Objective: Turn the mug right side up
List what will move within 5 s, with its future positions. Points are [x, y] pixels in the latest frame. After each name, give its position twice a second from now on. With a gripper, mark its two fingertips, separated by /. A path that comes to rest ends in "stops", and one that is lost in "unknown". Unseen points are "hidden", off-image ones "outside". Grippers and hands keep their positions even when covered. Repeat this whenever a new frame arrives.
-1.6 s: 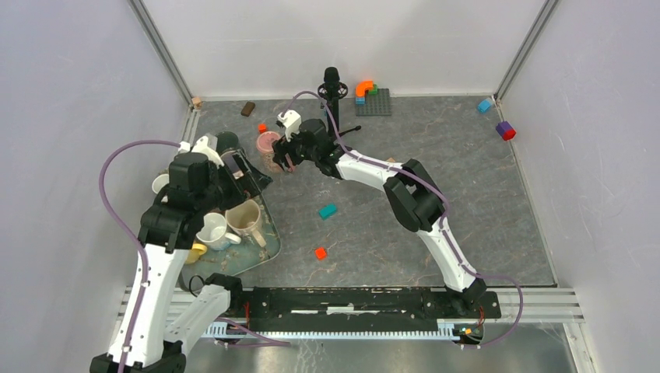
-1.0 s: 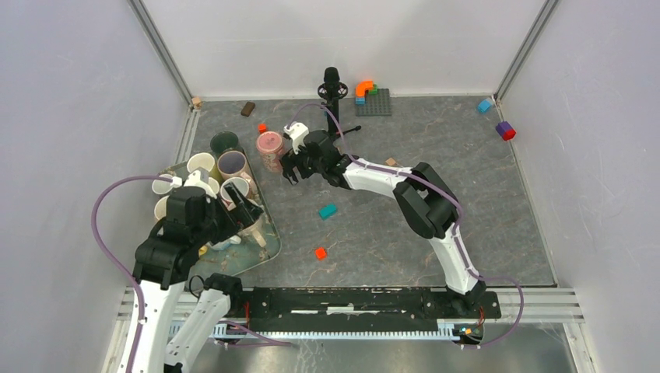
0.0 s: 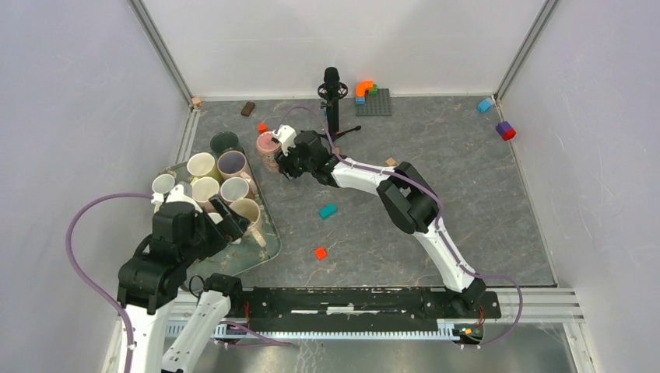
pink patterned mug: [271, 150] [284, 162] [295, 174] [301, 185] [305, 191] stops
pale pink mug with cream interior: [207, 192] [207, 192] [207, 192] [207, 192] [207, 192] [207, 192] [207, 192] [204, 191] [199, 191] [196, 191] [194, 191]
robot's left gripper: [221, 238]/[247, 221] [202, 234]/[229, 215] [200, 230]/[227, 210] [200, 225]/[228, 205] stops
robot's right gripper: [280, 170]/[288, 161] [289, 172]/[292, 169] [309, 195]/[312, 191] [318, 211]/[325, 203] [311, 199]/[326, 181] [257, 180]/[265, 168] [259, 198]/[264, 189] [251, 200]/[256, 190] [243, 200]/[247, 190] stops

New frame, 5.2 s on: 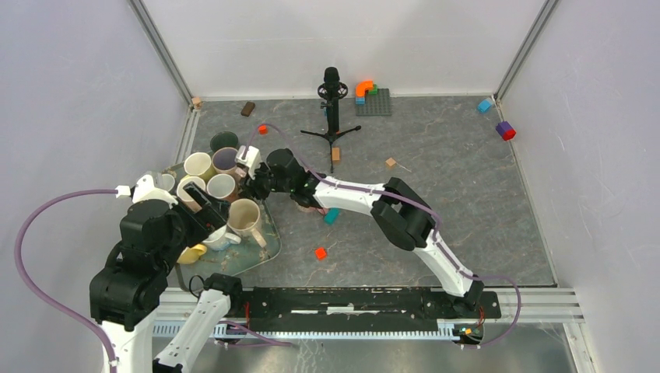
tan mug: [245, 218] [245, 218] [245, 218] [245, 218] [243, 216] [240, 213] [238, 211] [236, 209] [235, 207] stops
robot's left gripper: [199, 220]/[227, 202] [202, 218]/[229, 201] [207, 216]/[233, 199] [207, 216]/[234, 199] [207, 217]/[234, 200] [208, 217]/[235, 201] stops
robot's right gripper: [239, 194]/[245, 181] [256, 193]/[263, 178] [274, 236]/[282, 220] [262, 255]/[271, 240] [254, 248]/[264, 234] [255, 232]/[264, 218] [252, 227]/[259, 212] [248, 223]/[254, 207] [246, 223]/[252, 205] [245, 225]/[250, 206] [248, 225]/[257, 202]

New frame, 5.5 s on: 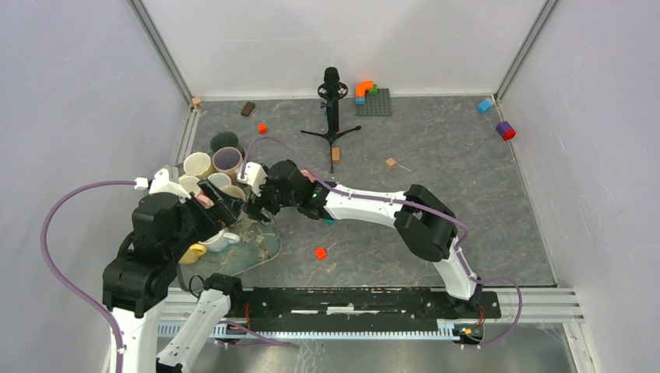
pink patterned mug: [305, 191] [305, 191] [305, 191] [305, 191] [305, 191] [304, 191] [305, 186] [307, 177] [301, 139] [299, 124] [300, 120]
robot's left gripper: [215, 216]/[241, 200] [215, 216]/[241, 200] [216, 216]/[242, 201] [223, 213]/[248, 199] [247, 209]/[270, 197] [250, 209]/[273, 198] [251, 209]/[273, 198] [265, 207]/[283, 194] [280, 195]/[292, 182] [295, 166]/[301, 156] [310, 154]/[312, 149]
robot's right gripper: [250, 214]/[260, 187] [250, 203]/[261, 177] [254, 203]/[265, 178] [275, 190]/[292, 166] [319, 207]/[335, 190] [312, 205]/[325, 192] [317, 199]/[319, 197] [320, 190]/[324, 187] [309, 155]/[312, 154] [306, 141]/[307, 141] [307, 140]/[308, 141]

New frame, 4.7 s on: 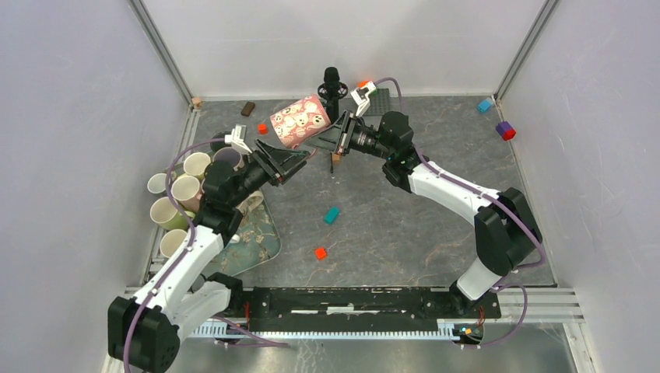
pink patterned mug: [299, 121] [301, 119] [301, 121] [298, 128] [295, 136] [290, 149] [280, 189] [271, 205] [263, 217] [257, 227] [255, 233]
robot's left gripper: [305, 160]/[308, 153] [313, 153]/[314, 149] [316, 153]/[317, 149] [321, 153]/[322, 150] [320, 153]/[321, 151] [305, 177]/[308, 175] [288, 219]/[292, 217] [268, 238]/[274, 236] [266, 242]/[271, 240] [259, 254]/[264, 252] [257, 260]/[263, 258]
robot's right gripper: [307, 140]/[308, 141] [307, 138]/[308, 139] [308, 141]/[308, 142] [308, 142]/[309, 143] [307, 143]/[308, 144] [309, 162]/[316, 161] [317, 186]/[328, 183] [320, 191]/[332, 186] [324, 198]/[336, 193] [326, 203]/[338, 198] [326, 203]/[338, 198]

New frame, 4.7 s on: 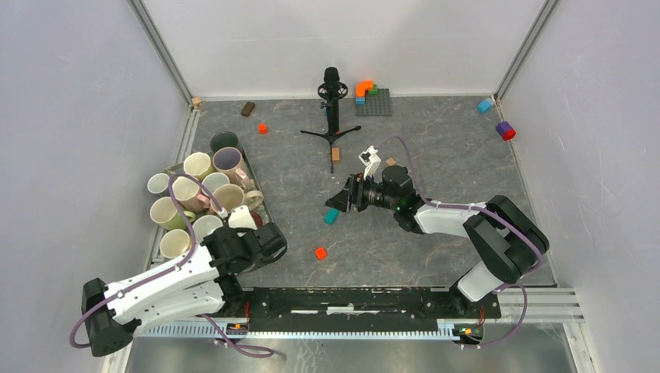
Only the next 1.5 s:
robot's left gripper: [258, 258]/[263, 255] [255, 261]/[269, 255] [255, 248]/[283, 236] [264, 208]/[295, 204]
robot's right gripper: [326, 203]/[338, 198] [326, 203]/[338, 197] [326, 202]/[341, 196] [337, 179]/[357, 170]

